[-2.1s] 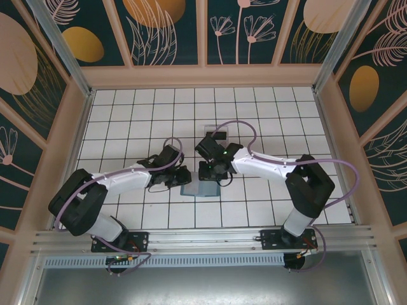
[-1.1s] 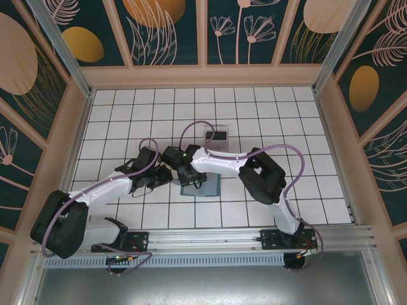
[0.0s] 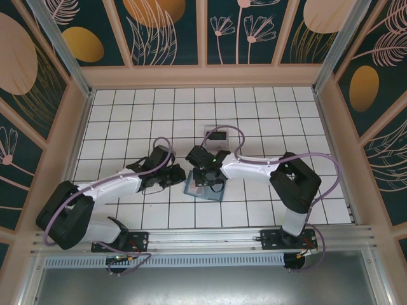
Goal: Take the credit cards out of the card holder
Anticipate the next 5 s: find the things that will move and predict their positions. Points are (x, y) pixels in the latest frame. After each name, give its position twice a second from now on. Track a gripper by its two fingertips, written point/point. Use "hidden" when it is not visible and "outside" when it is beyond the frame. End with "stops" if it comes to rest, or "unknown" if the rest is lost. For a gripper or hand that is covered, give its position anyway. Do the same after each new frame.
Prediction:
blue card holder: (205, 186) (197, 184) stops
pale pink patterned card: (196, 184) (189, 185) stops
robot's left gripper: (182, 178)/(184, 177) (175, 164)/(178, 163) (183, 179)/(184, 178) (185, 183)/(187, 182) (188, 181)/(190, 180) (197, 185)/(199, 184) (198, 184)/(203, 183) (199, 184)/(203, 183) (196, 182)/(200, 180) (189, 174)/(193, 172) (182, 181)/(186, 180)
robot's right gripper: (201, 181)/(204, 180) (195, 179)/(198, 179) (194, 180)/(196, 181) (193, 180)/(196, 180) (194, 175)/(202, 175) (206, 163)/(214, 164) (204, 167)/(211, 168) (206, 179)/(209, 180) (207, 184)/(209, 185) (202, 182)/(205, 183) (194, 180)/(197, 181)

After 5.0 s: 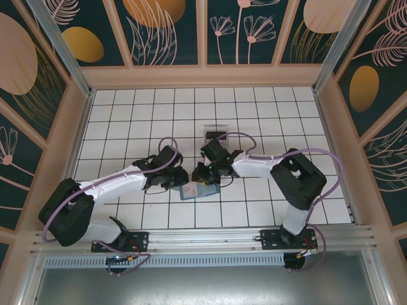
pale pink patterned card: (189, 186) (190, 186) (190, 186) (191, 186) (191, 186) (191, 186) (192, 186) (193, 186) (195, 186) (196, 186) (198, 186)
robot's left gripper: (182, 181)/(186, 180) (179, 188)/(183, 187) (179, 188)/(183, 187) (180, 188)/(184, 187) (181, 187)/(184, 187) (181, 188)/(184, 187) (182, 187)/(185, 186) (184, 186)/(187, 185) stops
robot's right gripper: (194, 180)/(197, 181) (195, 183)/(197, 183) (196, 183)/(198, 183) (197, 183)/(199, 183) (196, 183)/(198, 184) (196, 183)/(198, 183) (199, 183)/(199, 183) (201, 183)/(201, 183) (203, 184)/(203, 184) (204, 184)/(204, 184) (207, 185)/(207, 185)

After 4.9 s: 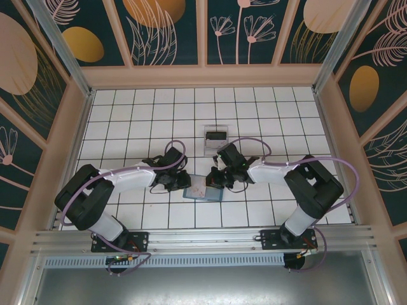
pale pink patterned card: (198, 186) (198, 186) (198, 186) (197, 186) (201, 186) (212, 180) (222, 174) (223, 167) (224, 155) hidden (217, 144)
robot's left gripper: (184, 186)/(188, 185) (185, 186)/(189, 185) (185, 186)/(189, 185) (185, 186)/(188, 185) (184, 185)/(188, 184) (182, 186)/(186, 185) (183, 180)/(187, 179) (197, 179)/(201, 179) (201, 181)/(204, 180) (201, 183)/(205, 182) (200, 185)/(204, 184)
robot's right gripper: (207, 185)/(207, 185) (206, 184)/(207, 185) (203, 186)/(205, 187) (203, 187)/(203, 187) (208, 185)/(208, 185) (218, 181)/(218, 181) (224, 175)/(224, 175) (226, 169)/(226, 169) (229, 150)/(230, 150) (226, 146)/(226, 146) (220, 142)/(220, 142)

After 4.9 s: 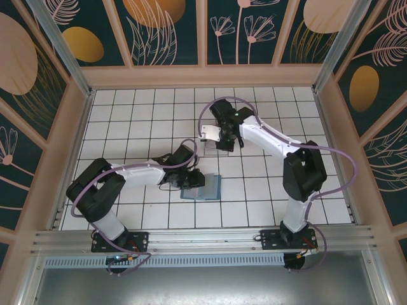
robot's left gripper: (200, 185)/(204, 184) (200, 186)/(203, 185) (200, 186)/(203, 185) (200, 186)/(203, 185) (201, 183)/(204, 182) (199, 179)/(203, 179) (199, 189)/(202, 188) (200, 194)/(203, 193) (200, 192)/(203, 191) (190, 184)/(195, 183) (182, 180)/(187, 179)
robot's right gripper: (221, 144)/(221, 143) (218, 139)/(218, 139) (219, 145)/(219, 144) (219, 131)/(220, 126) (213, 141)/(217, 135) (209, 156)/(212, 156) (207, 165)/(209, 165) (203, 170)/(205, 171) (202, 178)/(203, 179) (201, 181)/(202, 182) (199, 185)/(201, 186)

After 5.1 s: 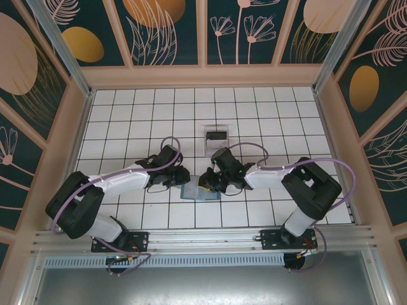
robot's left gripper: (183, 179)/(188, 178) (184, 182)/(186, 181) (184, 183)/(186, 182) (183, 183)/(186, 183) (182, 184)/(186, 183) (182, 184)/(185, 184) (184, 184)/(187, 183) (192, 180)/(196, 180) (205, 186)/(208, 185) (209, 186)/(212, 186) (208, 179)/(211, 178)
robot's right gripper: (199, 185)/(201, 186) (196, 184)/(199, 185) (195, 185)/(197, 186) (194, 186)/(199, 187) (197, 186)/(201, 188) (199, 187)/(203, 188) (199, 187)/(203, 188) (204, 182)/(209, 184) (221, 173)/(226, 175) (221, 175)/(226, 178) (215, 178)/(220, 181)

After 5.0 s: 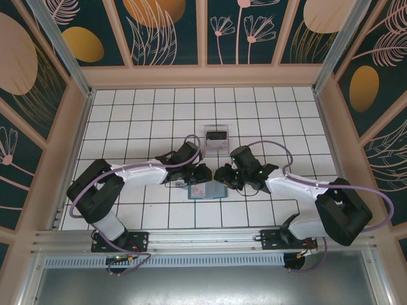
robot's left gripper: (208, 179)/(211, 178) (209, 184)/(212, 183) (209, 187)/(212, 186) (205, 182)/(208, 182) (188, 177)/(191, 176) (185, 183)/(188, 182) (186, 187)/(189, 186) (186, 187)/(189, 186) (187, 184)/(190, 183) (186, 184)/(189, 184) (184, 184)/(187, 183)
robot's right gripper: (215, 178)/(220, 181) (214, 173)/(219, 176) (212, 176)/(217, 179) (214, 180)/(218, 182) (205, 178)/(209, 180) (199, 180)/(203, 181) stops

